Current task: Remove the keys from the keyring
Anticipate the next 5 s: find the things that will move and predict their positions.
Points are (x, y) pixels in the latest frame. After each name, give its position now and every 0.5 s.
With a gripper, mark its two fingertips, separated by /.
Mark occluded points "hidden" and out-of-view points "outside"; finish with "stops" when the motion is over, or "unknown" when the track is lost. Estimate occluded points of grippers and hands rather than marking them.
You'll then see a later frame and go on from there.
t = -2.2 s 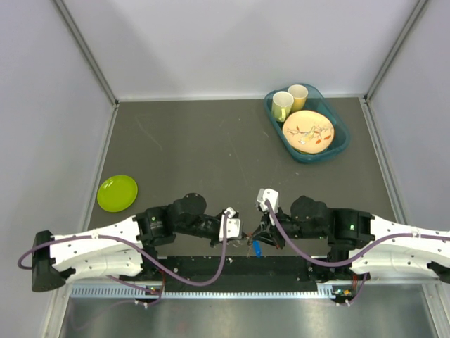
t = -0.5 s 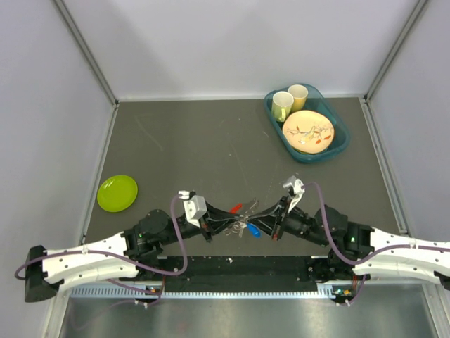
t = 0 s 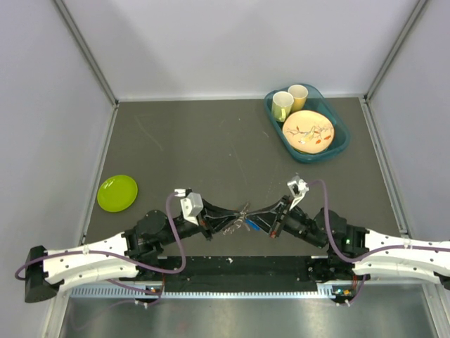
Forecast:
metal keyring holder with red handle: (237, 219) (245, 223) (240, 225) (235, 229) (231, 233) (242, 234) (251, 241) (250, 246) (247, 243) (245, 250) (246, 250)
blue-headed key: (250, 224) (248, 214) (245, 222) (244, 227) (244, 234) (250, 227) (252, 241) (252, 246) (262, 246) (256, 242) (255, 242)
robot's left gripper: (240, 213)/(240, 213) (239, 214)/(239, 214) (243, 222)/(243, 222) (244, 224)/(244, 224) (244, 223)/(244, 223) (235, 209)/(238, 217) (240, 215)/(242, 224) (248, 227)/(248, 235) (247, 222)/(247, 229) (251, 229)/(250, 235) (252, 231)/(251, 237)
robot's right gripper: (246, 214)/(246, 214) (252, 217)/(256, 211) (253, 219)/(256, 210) (245, 228)/(247, 220) (241, 226)/(241, 225) (247, 221)/(247, 221) (250, 234)/(250, 233) (250, 239)/(250, 239) (252, 238)/(252, 238) (254, 238)/(254, 238) (257, 238)/(257, 238)

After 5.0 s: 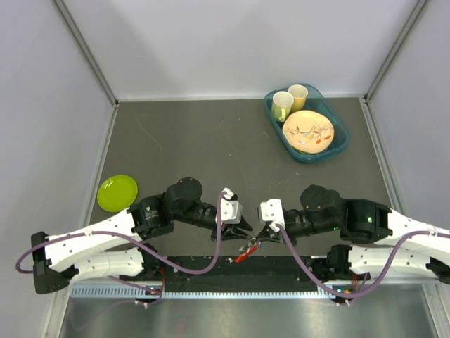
metal keyring holder with red handle: (246, 250) (250, 236) (250, 236) (250, 235) (250, 234) (249, 228) (248, 222) (233, 202) (210, 174) (197, 167) (191, 173)
blue-headed key: (255, 242) (255, 235) (255, 233) (256, 230) (256, 227) (255, 223) (253, 220) (256, 206) (261, 192) (247, 175) (243, 171)
robot's left gripper: (252, 231)/(251, 237) (252, 230)/(251, 237) (252, 230)/(252, 230) (250, 224)/(250, 224) (251, 228)/(251, 228) (250, 228)/(250, 228) (248, 215)/(248, 215) (230, 184)/(230, 184) (203, 159)/(203, 159) (194, 153)/(194, 153) (189, 160)/(190, 159)
robot's right gripper: (257, 237)/(257, 237) (254, 232)/(254, 232) (255, 229)/(255, 229) (265, 223)/(267, 215) (255, 236)/(257, 223) (255, 228)/(255, 228) (251, 225)/(251, 225) (275, 190)/(275, 190) (267, 182)/(267, 182) (244, 168)/(256, 166) (252, 168)/(273, 164)

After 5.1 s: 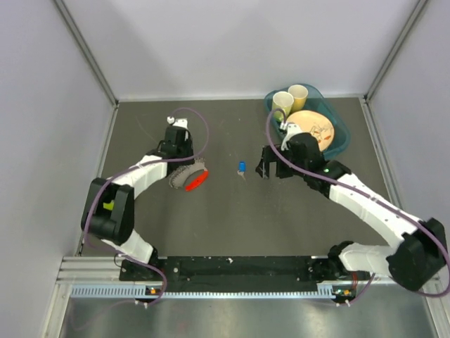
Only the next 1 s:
robot's left gripper: (186, 158)/(192, 157) (188, 142)/(207, 151) (191, 165)/(205, 180)
robot's right gripper: (257, 169)/(279, 165) (281, 170)/(303, 167) (286, 182)/(307, 179)

